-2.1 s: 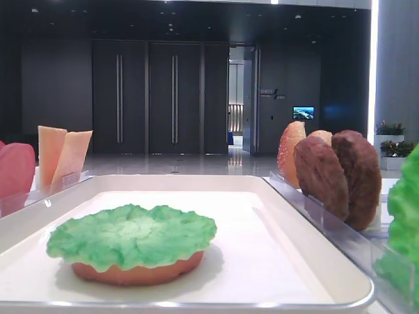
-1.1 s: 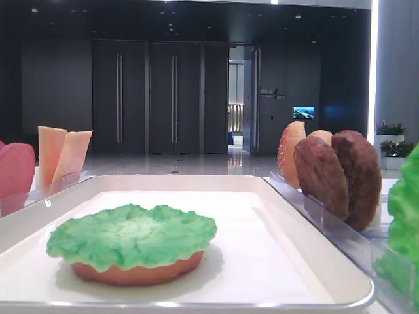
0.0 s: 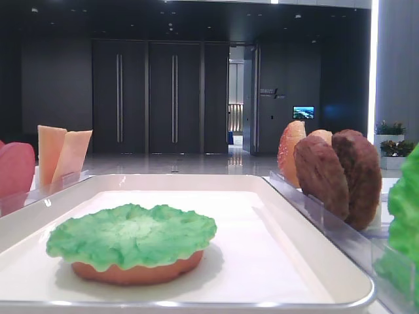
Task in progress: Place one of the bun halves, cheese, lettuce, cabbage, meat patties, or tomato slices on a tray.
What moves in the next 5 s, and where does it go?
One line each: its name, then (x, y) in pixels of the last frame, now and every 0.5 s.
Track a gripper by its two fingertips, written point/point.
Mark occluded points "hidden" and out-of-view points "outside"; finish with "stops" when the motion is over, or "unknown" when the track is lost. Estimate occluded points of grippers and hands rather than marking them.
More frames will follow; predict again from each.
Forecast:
red tomato slice: (12, 181) (12, 181) (12, 181) (12, 181) (12, 181) (12, 181) (12, 181) (14, 181) (30, 127) (55, 90) (95, 112)
black gripper: outside outside outside (33, 64)/(0, 62) (52, 109)/(0, 107) (68, 146)/(5, 145) (57, 165)/(1, 162) (29, 165)/(5, 164) (38, 105)/(22, 105) (59, 56)/(39, 63) (89, 75)/(69, 88)

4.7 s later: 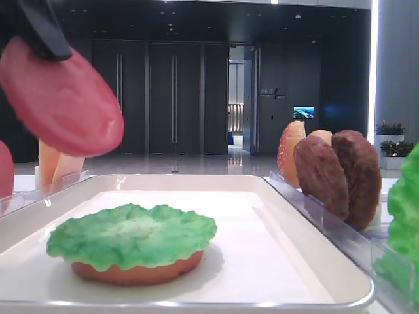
red tomato slice: (62, 96) (121, 124) (146, 164) (158, 188) (157, 188) (158, 193) (153, 215) (151, 227) stops
green lettuce leaf: (132, 236) (132, 236) (132, 236) (132, 236) (132, 236) (133, 238) (139, 239) (143, 240) stops
bottom bun half: (137, 260) (137, 260) (137, 260) (137, 260) (137, 260) (137, 260) (144, 262) (147, 264) stops
black gripper: (62, 56)/(41, 68) (111, 90)/(92, 103) (135, 131)/(115, 145) (146, 156)/(127, 170) (146, 157)/(127, 170) (148, 162)/(126, 176) (158, 164)/(111, 206) (129, 122)/(67, 174) (83, 63)/(18, 108) outside outside

